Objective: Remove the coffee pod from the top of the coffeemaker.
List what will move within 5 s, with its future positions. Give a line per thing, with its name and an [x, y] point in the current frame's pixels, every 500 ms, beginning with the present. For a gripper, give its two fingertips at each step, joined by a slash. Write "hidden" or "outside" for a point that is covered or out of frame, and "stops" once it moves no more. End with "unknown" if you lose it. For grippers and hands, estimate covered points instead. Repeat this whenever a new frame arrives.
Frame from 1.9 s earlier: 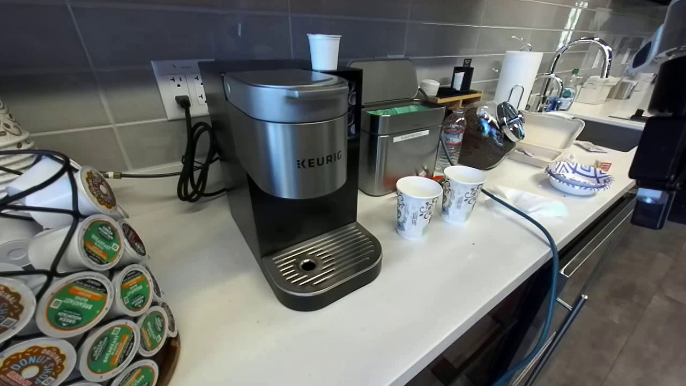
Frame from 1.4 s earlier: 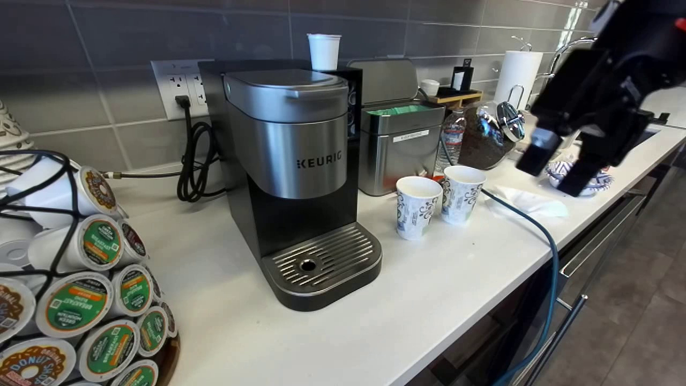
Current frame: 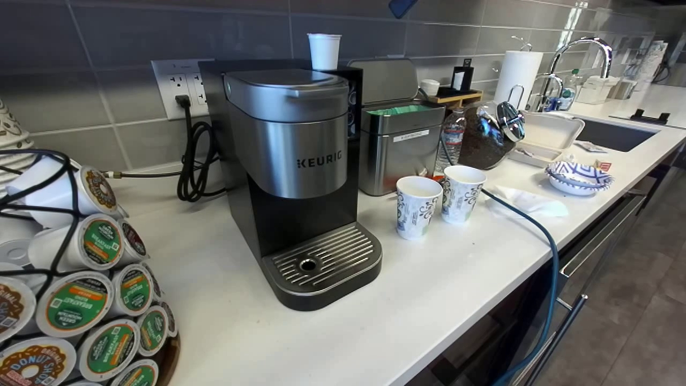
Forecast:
white coffee pod: [324, 51] [324, 51] [324, 51] [323, 51] [317, 51] [304, 50] [304, 50] [304, 50] [304, 50] [301, 48] [311, 33]
gripper: [392, 11]/outside [359, 16]/[323, 10] [348, 23]/[314, 21] [346, 32]/[313, 32] [334, 37]/[314, 37] [322, 27]/[319, 27] [324, 13]/[303, 10] [330, 28]/[290, 20] [320, 36]/[291, 32] [311, 33]/[295, 31] outside

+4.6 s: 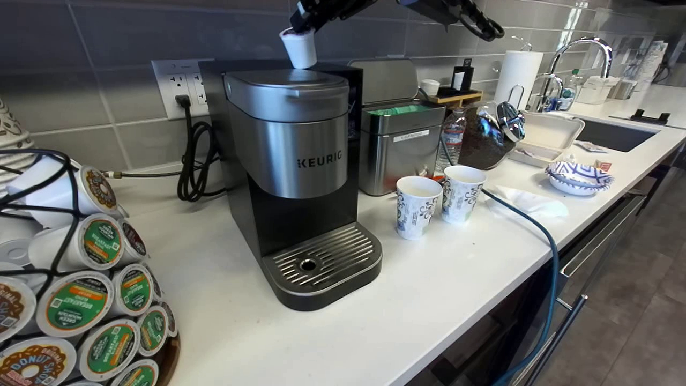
white coffee pod: [300, 47] [313, 30] [347, 27] [448, 34] [498, 60] [508, 84] [547, 134] [558, 141] [549, 149] [510, 158] [481, 163]
gripper: [309, 28]/[296, 26] outside outside [463, 14]/[463, 14] [502, 37]/[502, 37] [511, 65]/[510, 65] [549, 121]/[548, 121] [566, 139]/[566, 139] [544, 131]/[544, 131] [500, 151]/[500, 151] [485, 155]/[485, 155]

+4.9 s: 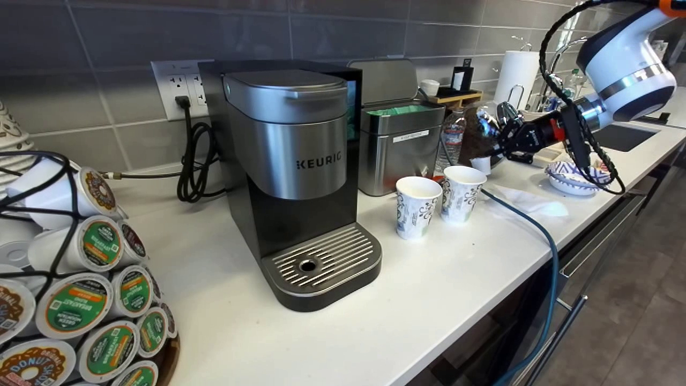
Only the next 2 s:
white coffee pod: [481, 164] [481, 160] [482, 167] [480, 178] [479, 179]
gripper: [486, 157]/[486, 157] [486, 149]/[486, 149] [488, 158]/[488, 158] [486, 170]/[483, 166] [510, 161]/[500, 146]

